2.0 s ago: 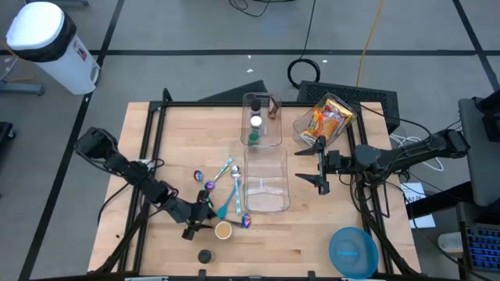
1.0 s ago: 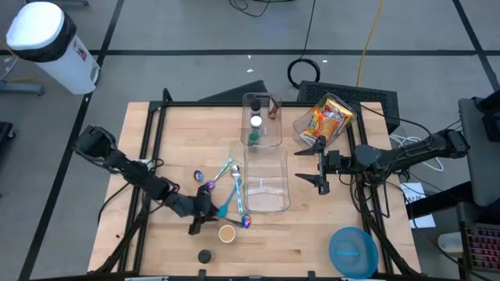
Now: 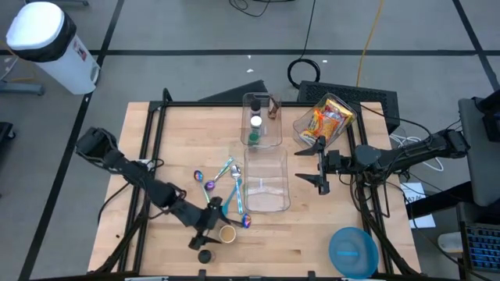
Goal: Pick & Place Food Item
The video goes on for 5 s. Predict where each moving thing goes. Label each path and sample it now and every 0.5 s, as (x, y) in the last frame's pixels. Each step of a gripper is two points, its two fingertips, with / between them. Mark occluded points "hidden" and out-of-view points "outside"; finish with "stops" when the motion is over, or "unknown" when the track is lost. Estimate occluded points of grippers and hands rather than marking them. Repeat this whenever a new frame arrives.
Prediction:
jar with tan lid: (227, 233) (229, 231) (229, 234) (231, 228) (235, 216) (242, 199) (248, 182) (251, 178) (256, 176) (265, 168) (266, 167)
robot's left gripper: (230, 225)/(221, 244) (233, 222)/(225, 241) (236, 228)/(227, 244) (236, 227)/(229, 241) (245, 195)/(241, 213) (253, 175)/(251, 193) (253, 171)/(252, 190) (255, 168)/(255, 187) (246, 160)/(247, 187) (236, 160)/(237, 176) (260, 166)/(259, 188)
robot's right gripper: (295, 173)/(294, 154) (295, 173)/(294, 154) (295, 173)/(294, 154) (295, 173)/(294, 154) (287, 176)/(286, 157) (255, 186)/(255, 168) (261, 189)/(260, 170) (248, 189)/(248, 170) (255, 184)/(255, 168) (265, 177)/(267, 160) (257, 178)/(259, 162)

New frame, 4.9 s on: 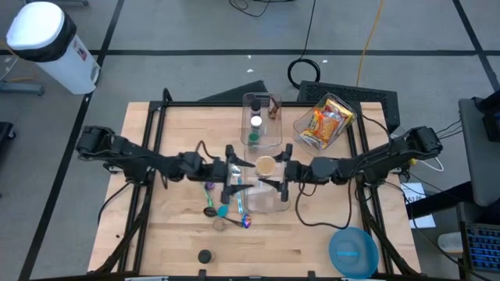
jar with tan lid: (265, 167) (270, 169) (262, 176) (256, 178) (255, 176) (252, 175) (257, 178) (258, 178) (261, 174) (273, 130) (272, 118)
robot's left gripper: (256, 167)/(254, 186) (261, 158)/(262, 182) (262, 165)/(261, 189) (261, 171)/(260, 189) (259, 171)/(257, 188) (257, 169)/(256, 186) (262, 171)/(260, 187) (262, 171)/(260, 187) (258, 163)/(257, 185) (242, 156)/(242, 175) (243, 155)/(242, 175)
robot's right gripper: (258, 178)/(260, 161) (257, 179)/(258, 163) (252, 187)/(252, 171) (247, 188)/(247, 172) (252, 187)/(252, 168) (263, 184)/(263, 164) (251, 187)/(252, 167) (256, 185)/(257, 167) (260, 183)/(261, 167) (266, 138)/(272, 125) (268, 118)/(275, 109)

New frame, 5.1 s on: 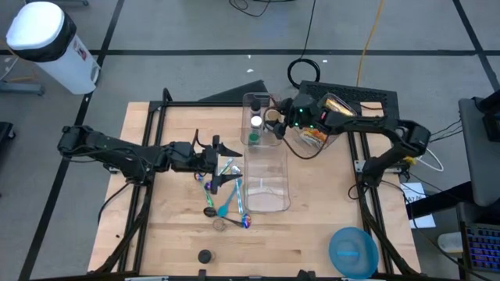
black-capped spice bottle: (206, 256) (206, 256) (206, 256) (206, 256) (206, 256) (206, 256) (207, 256) (211, 251) (218, 241) (224, 233) (224, 233)
robot's left gripper: (243, 155)/(242, 175) (243, 156)/(243, 174) (243, 156)/(243, 175) (243, 156)/(243, 174) (243, 156)/(243, 175) (224, 221)/(214, 238) (210, 250)/(200, 264) (213, 254)/(204, 267) (221, 238)/(215, 251) (224, 226)/(219, 244) (233, 228)/(229, 245)
robot's right gripper: (267, 120)/(274, 111) (263, 121)/(270, 112) (267, 123)/(275, 114) (266, 120)/(275, 109) (268, 139)/(271, 125) (275, 182)/(269, 165) stops

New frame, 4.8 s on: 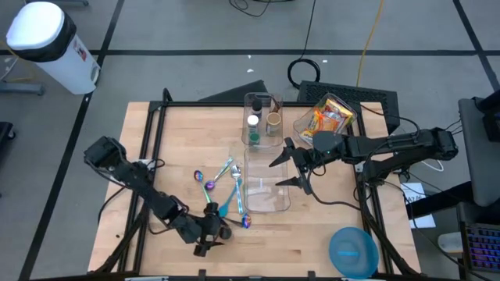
black-capped spice bottle: (224, 233) (225, 234) (226, 229) (232, 208) (239, 187) (243, 182) (253, 174) (252, 176) stops
robot's left gripper: (228, 226)/(223, 244) (235, 226)/(231, 242) (233, 234)/(229, 243) (239, 195)/(239, 206) (245, 181)/(245, 192) (242, 178)/(242, 192) (237, 175)/(235, 194) (252, 170)/(252, 187) (257, 172)/(257, 185) (253, 173)/(254, 182) (253, 175)/(254, 182)
robot's right gripper: (275, 184)/(270, 167) (275, 184)/(270, 167) (276, 184)/(270, 167) (263, 199)/(258, 182) (241, 196)/(240, 179) (241, 190)/(241, 181) (251, 180)/(251, 172) (251, 183)/(251, 174) (250, 184)/(250, 176) (253, 189)/(253, 177) (264, 190)/(263, 177)

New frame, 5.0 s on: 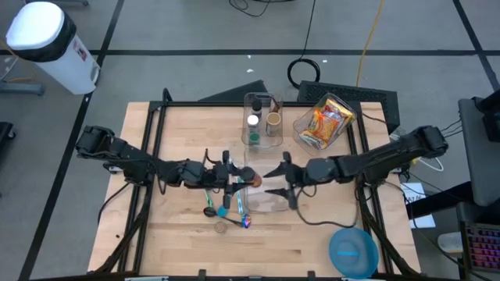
black-capped spice bottle: (250, 177) (249, 178) (249, 178) (248, 177) (248, 176) (259, 157) (272, 135) (276, 132) (275, 134) stops
robot's left gripper: (253, 175)/(254, 182) (251, 177)/(251, 184) (250, 176)/(251, 183) (250, 177)/(250, 184) (250, 176)/(251, 183) (244, 170)/(245, 185) (236, 166)/(239, 184) stops
robot's right gripper: (264, 190)/(263, 177) (263, 186)/(261, 168) (247, 180)/(247, 159) (246, 181)/(246, 165) (245, 179)/(245, 168) (251, 168)/(252, 156) (267, 131)/(272, 121) (271, 134)/(276, 127) (271, 137)/(276, 129) (269, 138)/(275, 128) (270, 136)/(276, 125)

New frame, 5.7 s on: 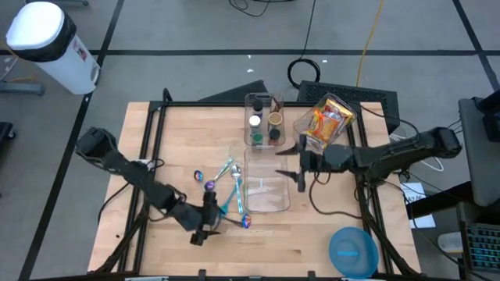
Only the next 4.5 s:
small clear shaker: (221, 226) (221, 226) (221, 225) (221, 225) (227, 212) (232, 200) (237, 191) (237, 190) (241, 187) (245, 181)
robot's left gripper: (225, 214)/(220, 233) (224, 218)/(219, 236) (223, 217)/(219, 233) (220, 218)/(218, 229) (221, 216)/(220, 227) (239, 195)/(238, 206) (239, 185)/(240, 196) (240, 184)/(241, 196) (241, 184)/(241, 197) (228, 169)/(230, 184)
robot's right gripper: (275, 169)/(276, 153) (272, 173)/(273, 158) (272, 173)/(273, 158) (272, 173)/(273, 158) (272, 173)/(273, 158) (263, 183)/(263, 168) (244, 197)/(244, 181) (237, 201)/(236, 186) (236, 196)/(236, 186) (253, 180)/(254, 170)

